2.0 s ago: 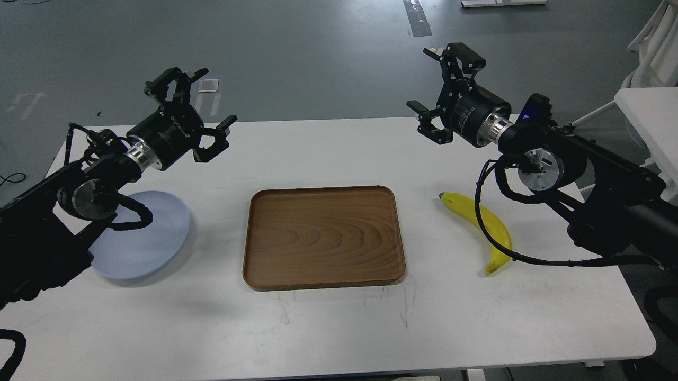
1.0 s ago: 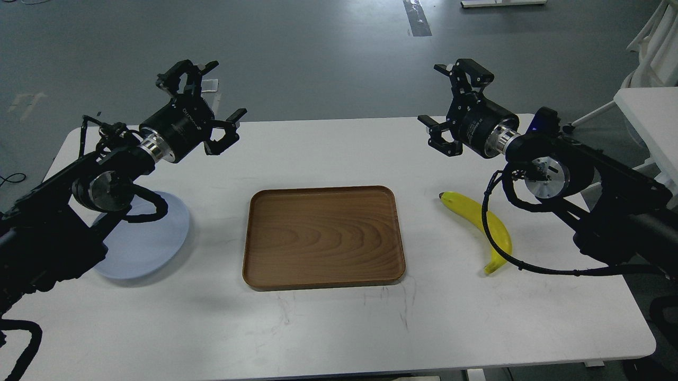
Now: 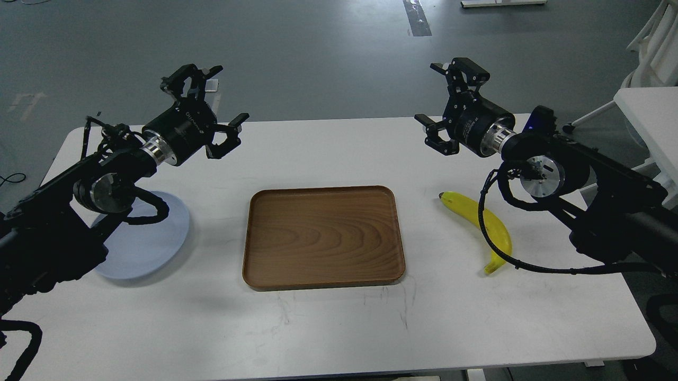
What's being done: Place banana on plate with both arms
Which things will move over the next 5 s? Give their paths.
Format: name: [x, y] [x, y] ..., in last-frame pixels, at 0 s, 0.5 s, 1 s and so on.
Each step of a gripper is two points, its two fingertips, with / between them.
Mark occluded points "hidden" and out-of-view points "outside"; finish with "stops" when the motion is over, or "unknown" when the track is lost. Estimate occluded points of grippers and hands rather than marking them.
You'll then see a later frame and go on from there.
robot's left gripper: [215, 64]/[243, 107] [216, 62]/[243, 105] [219, 62]/[239, 107] [231, 27]/[227, 66] [213, 30]/[205, 65] [189, 82]/[169, 101] [170, 152]/[143, 159] [147, 182]/[117, 190] [133, 191]/[100, 199] [107, 214]/[69, 217] [107, 224]/[68, 228]
robot's right gripper: [435, 66]/[418, 113] [434, 66]/[418, 113] [435, 65]/[419, 113] [451, 64]/[434, 112] [520, 77]/[500, 123] [545, 89]/[524, 134] [533, 59]/[508, 107] [532, 60]/[506, 107] [537, 66]/[511, 112] stops

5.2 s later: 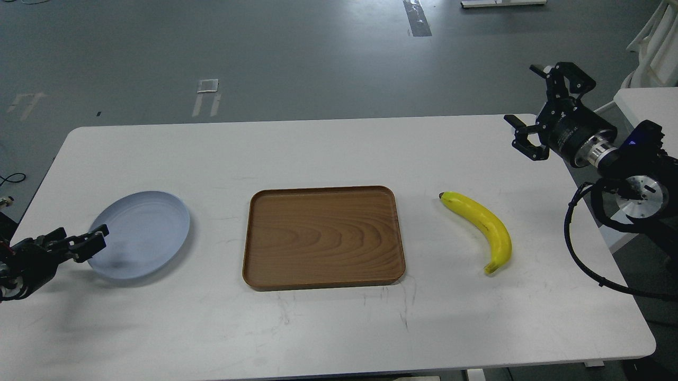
light blue plate: [138, 235] [138, 235] [135, 235] [132, 236] [144, 227] [194, 194] [276, 210] [332, 230] [335, 232] stops
robot's left gripper: [104, 226]/[65, 230] [107, 228]/[77, 232] [94, 231]/[77, 234] [86, 234]/[86, 234] [86, 225]/[86, 225] [148, 176]/[148, 176] [276, 186]/[276, 186] [299, 201]/[299, 201] [317, 205]/[289, 199] [277, 41]/[265, 73] [254, 40]/[271, 91]
robot's right gripper: [536, 66]/[510, 113] [543, 65]/[517, 112] [545, 64]/[518, 111] [548, 63]/[521, 110] [549, 64]/[522, 110] [552, 62]/[524, 108] [548, 6]/[518, 61] [539, 5]/[511, 59] [542, 6]/[514, 60] [537, 8]/[512, 62] [499, 46]/[496, 91]

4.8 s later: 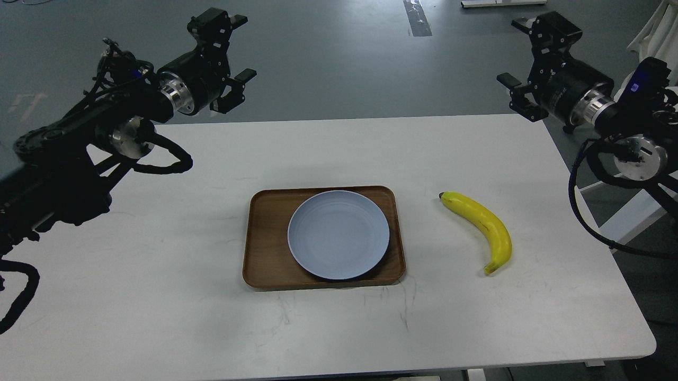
yellow banana: [483, 226] [483, 226] [483, 226] [483, 226] [483, 226] [463, 205] [379, 190] [344, 214] [326, 238] stops
robot's left gripper: [241, 13]/[252, 62] [253, 54]/[270, 103] [250, 65]/[266, 113] [252, 72]/[267, 119] [247, 77]/[261, 123] [245, 79]/[259, 125] [242, 76]/[255, 123] [235, 75]/[249, 121] [232, 74]/[246, 120] [234, 71]/[249, 118] [245, 86]/[262, 131]
robot's right gripper: [519, 19]/[503, 71] [478, 88]/[495, 115] [476, 153]/[507, 157] [476, 207]/[508, 203] [480, 226]/[487, 224] [470, 211]/[470, 211] [378, 181]/[378, 181] [356, 221]/[374, 206] [345, 217]/[373, 203] [403, 54]/[420, 84] [452, 52]/[438, 101]

